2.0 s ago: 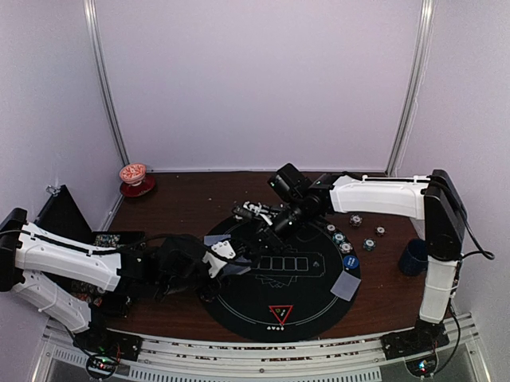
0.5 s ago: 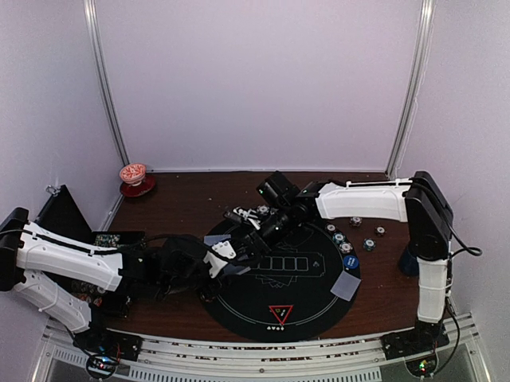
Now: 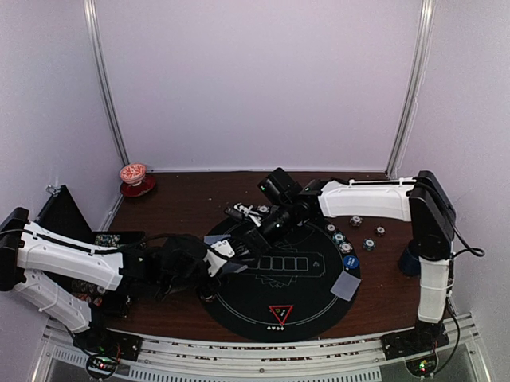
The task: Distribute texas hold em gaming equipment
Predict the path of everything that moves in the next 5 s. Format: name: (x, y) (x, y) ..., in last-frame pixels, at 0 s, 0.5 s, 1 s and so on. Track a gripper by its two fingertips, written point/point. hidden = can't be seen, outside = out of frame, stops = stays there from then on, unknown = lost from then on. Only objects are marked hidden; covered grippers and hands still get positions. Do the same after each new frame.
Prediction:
blue-backed playing card: (233, 262) (235, 263) (241, 262) (252, 253) (290, 254) (326, 266) (350, 282) stops
right gripper: (235, 249)/(242, 259) (245, 252)/(248, 258) (250, 254)/(252, 256) (259, 245)/(260, 247) (297, 245)/(299, 248) (332, 256)/(334, 258) (355, 272)/(358, 273) (353, 274)/(355, 276) (352, 271)/(355, 273) (350, 265)/(357, 269) (341, 243)/(357, 247)

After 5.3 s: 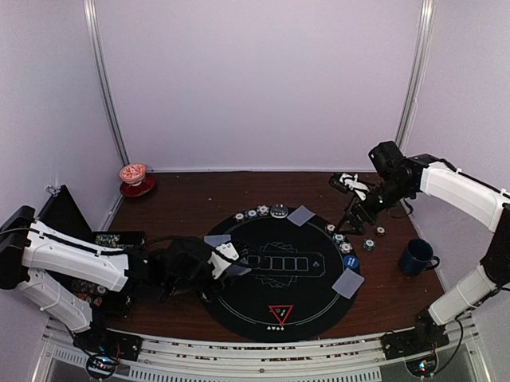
deck of blue-backed cards: (236, 266) (234, 261) (232, 258) (230, 258) (229, 258) (230, 260) (232, 261) (232, 260) stops
blue-backed playing card: (236, 265) (234, 260) (232, 257) (230, 257) (229, 258) (234, 257) (237, 256) (252, 245) (251, 222) (228, 219) (218, 228)
left gripper: (244, 251)/(254, 266) (241, 246)/(251, 261) (238, 243)/(249, 257) (237, 243)/(247, 257) (236, 243)/(246, 258) (237, 245)/(247, 259) (239, 245)/(249, 260) (239, 245)/(249, 260) (239, 245)/(249, 260) (237, 243)/(248, 257) (237, 242)/(247, 256)
right gripper: (335, 229)/(356, 233) (271, 223)/(295, 230) (232, 237)/(251, 250) (226, 241)/(241, 255) (227, 244)/(239, 255) (236, 248)/(241, 253) (241, 247)/(244, 250) (255, 237)/(257, 239) (256, 215)/(258, 218) (233, 214)/(235, 216) (223, 224)/(224, 227)

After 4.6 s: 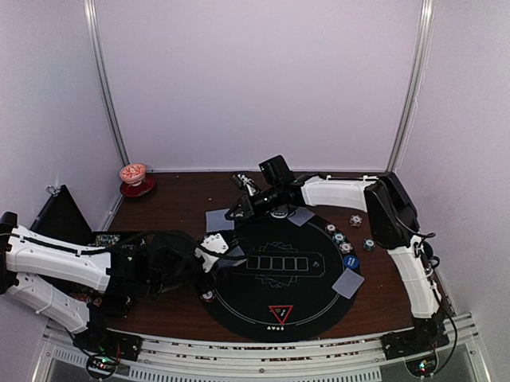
blue-backed playing card: (220, 220) (217, 230) (216, 236) (218, 239) (217, 243) stops
right gripper: (226, 216)/(227, 218) (222, 226)/(224, 229) (221, 231)/(223, 234) (222, 234)/(225, 236) (224, 236)/(227, 239) (223, 236)/(228, 239) (221, 235)/(229, 239) (218, 234)/(230, 238) (215, 232)/(229, 237) (219, 222)/(235, 227) (243, 208)/(262, 213)

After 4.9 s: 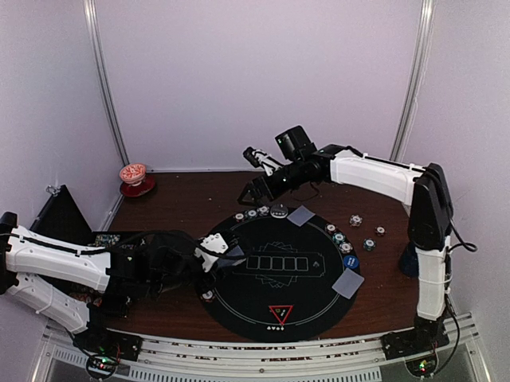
blue-backed playing card: (230, 256) (230, 256) (230, 257) (230, 257) (231, 257) (232, 256) (233, 256) (239, 253) (258, 231) (292, 222) (300, 216)
right gripper: (238, 201)/(257, 205) (256, 231)/(279, 235) (240, 239)/(258, 247) (227, 246)/(241, 257) (232, 247)/(241, 255) (237, 248)/(242, 253) (241, 249)/(244, 252) (246, 248)/(249, 250) (266, 226)/(268, 229) (299, 216)/(301, 218) (306, 210)/(308, 212)

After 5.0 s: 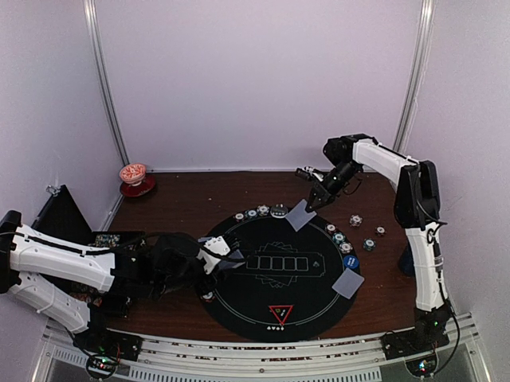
right gripper: (306, 209)/(308, 212) (305, 209)/(308, 212) (305, 210)/(308, 213) (306, 210)/(309, 212) (307, 206)/(312, 207) (308, 194)/(319, 193) (314, 186)/(328, 190) (293, 205)/(316, 211) (268, 221)/(291, 229) (245, 232)/(264, 242) (226, 243)/(241, 255)

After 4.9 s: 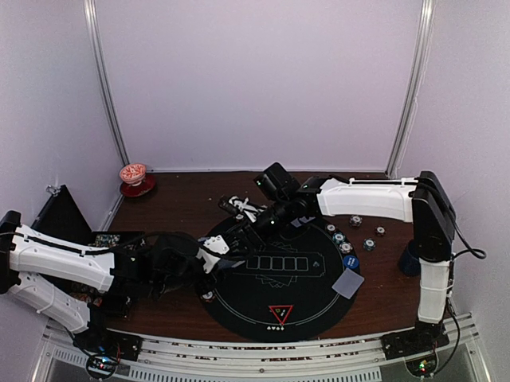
deck of blue-backed cards: (229, 259) (229, 260) (229, 262) (229, 260) (229, 259) (216, 246) (213, 243) (212, 243) (212, 243) (212, 244) (215, 246)
blue-backed playing card with black pips: (229, 258) (231, 258) (233, 258) (246, 246) (265, 204) (258, 232) (246, 249) (240, 259) stops
left gripper: (236, 244)/(246, 258) (236, 245)/(246, 259) (236, 247)/(246, 261) (237, 245)/(247, 260) (237, 244)/(247, 259) (221, 229)/(232, 243) (217, 225)/(229, 239) (216, 225)/(228, 239) (216, 226)/(227, 239) (216, 226)/(228, 240) (220, 229)/(231, 243)
right gripper: (226, 243)/(241, 255) (231, 247)/(240, 254) (237, 251)/(239, 254) (251, 237)/(254, 239) (273, 197)/(275, 199) (262, 228)/(265, 230) (248, 246)/(250, 248) (241, 257)/(243, 259) (237, 262)/(242, 264) (235, 259)/(245, 262) (238, 239)/(257, 240)

